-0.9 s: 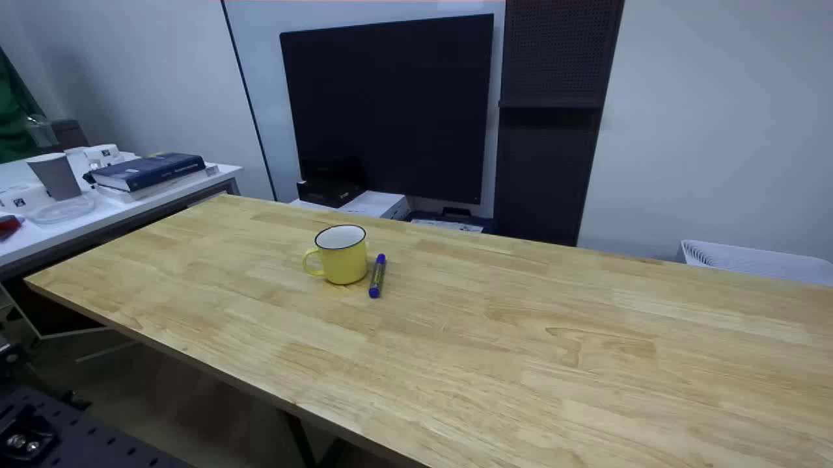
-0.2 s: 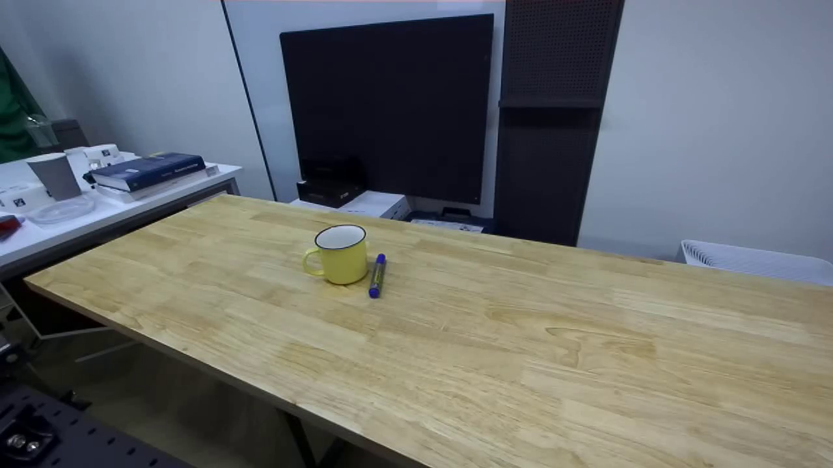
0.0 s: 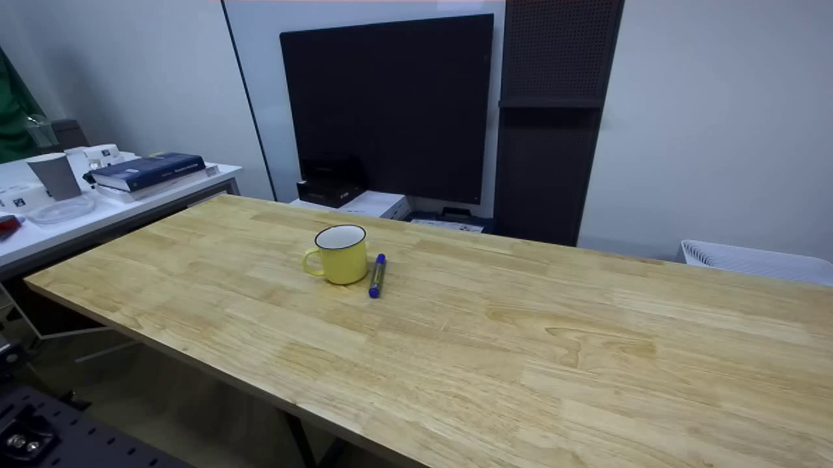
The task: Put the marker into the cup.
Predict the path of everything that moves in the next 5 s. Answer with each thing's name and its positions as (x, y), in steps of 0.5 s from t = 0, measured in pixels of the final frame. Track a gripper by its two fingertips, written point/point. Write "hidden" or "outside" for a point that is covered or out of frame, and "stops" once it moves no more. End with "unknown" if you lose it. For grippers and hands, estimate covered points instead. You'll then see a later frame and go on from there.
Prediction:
gripper: outside outside (364, 46)/(301, 62) (377, 107)/(316, 110) (404, 119)/(347, 133) (422, 194)/(365, 206) (410, 226)/(354, 234) (414, 239)/(361, 250) (407, 262)/(360, 272) (402, 265)/(357, 274) (406, 273)/(362, 283)

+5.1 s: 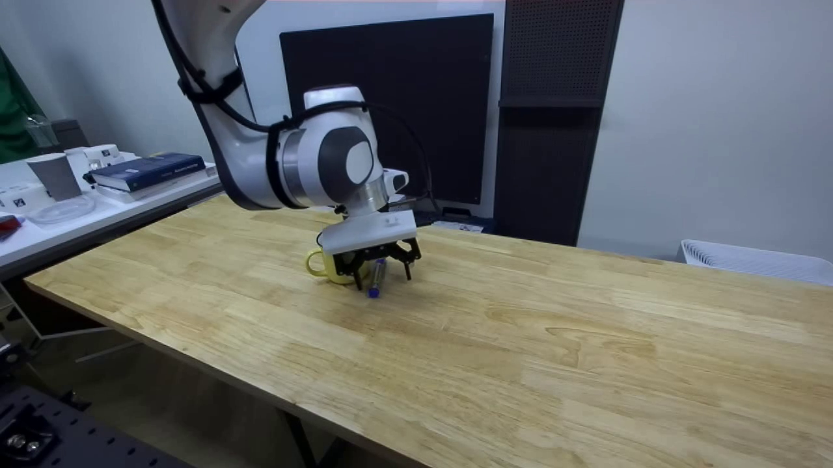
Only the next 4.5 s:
marker with blue ends: (377, 276) (386, 271) (395, 267) (404, 258) (376, 214) (314, 190) (323, 205) (332, 218) (338, 231) (342, 245)
gripper: (407, 277)/(363, 287) (402, 281)/(377, 286) (398, 280)/(387, 282) (413, 262)/(400, 265) (384, 222)/(370, 225) (319, 196)/(303, 197) (330, 210)/(315, 209) (338, 229)/(324, 226) (341, 234)/(328, 232) (347, 236)/(326, 232)

